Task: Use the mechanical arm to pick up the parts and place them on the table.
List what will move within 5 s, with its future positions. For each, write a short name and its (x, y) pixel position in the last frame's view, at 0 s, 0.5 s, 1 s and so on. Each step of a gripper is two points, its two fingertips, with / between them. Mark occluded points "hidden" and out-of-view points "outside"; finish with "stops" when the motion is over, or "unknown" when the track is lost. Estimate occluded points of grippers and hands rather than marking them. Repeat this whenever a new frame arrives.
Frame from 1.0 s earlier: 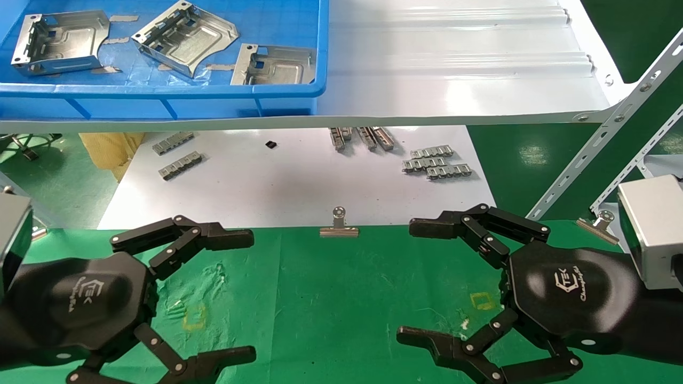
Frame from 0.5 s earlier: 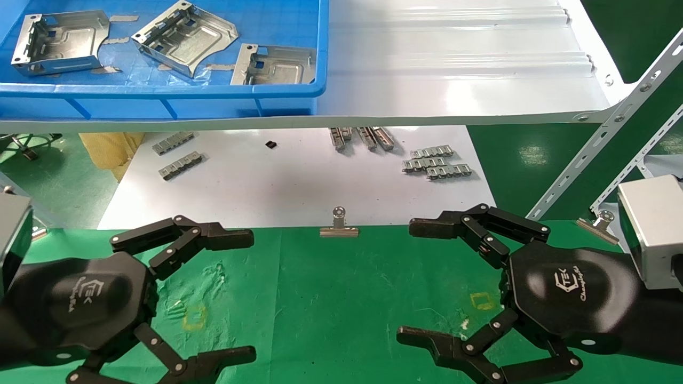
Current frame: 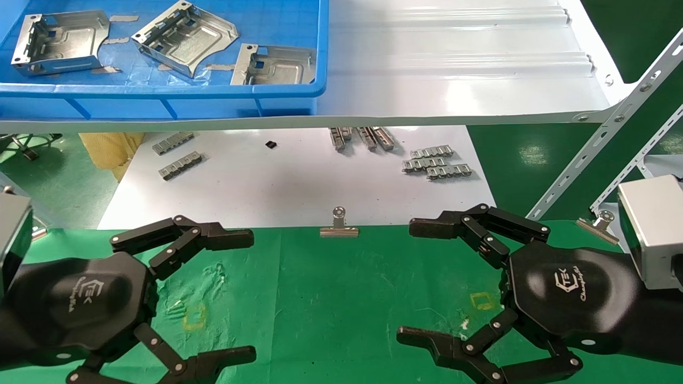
stamped metal bracket: (186, 38) (186, 38) (186, 38) (186, 38) (186, 38) (186, 38) (186, 38) (186, 38) (187, 37) (181, 35) (195, 0)
robot's left gripper: (252, 339)/(250, 244) (252, 339)/(250, 244) (252, 339)/(250, 244) (252, 339)/(250, 244) (253, 325)/(250, 231) (250, 120)/(229, 56) outside (189, 17)/outside (180, 20)/(151, 1) (167, 16)/(155, 8) outside
robot's right gripper: (405, 337)/(409, 228) (402, 332)/(406, 231) (392, 312)/(396, 243) (386, 288)/(388, 262) (386, 278)/(386, 272) (386, 278)/(386, 272) (386, 280)/(386, 270) (387, 296)/(390, 256) (396, 322)/(401, 237) (404, 335)/(408, 229) (405, 337)/(409, 228)

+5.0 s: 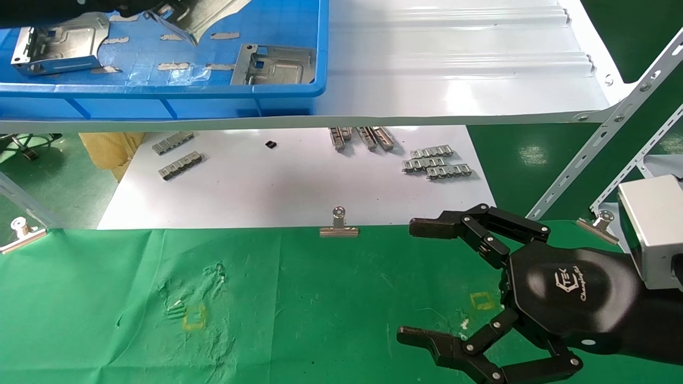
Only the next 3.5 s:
stamped metal bracket: (195, 0) (239, 46) (212, 183) (185, 295) (190, 321) stops
robot's left gripper: outside (226, 5)/outside (214, 153)/(213, 143) (193, 274)/(194, 266) (198, 287)/(199, 277) (198, 280)/(197, 255) (204, 286)/(201, 241) (227, 288)/(221, 231)

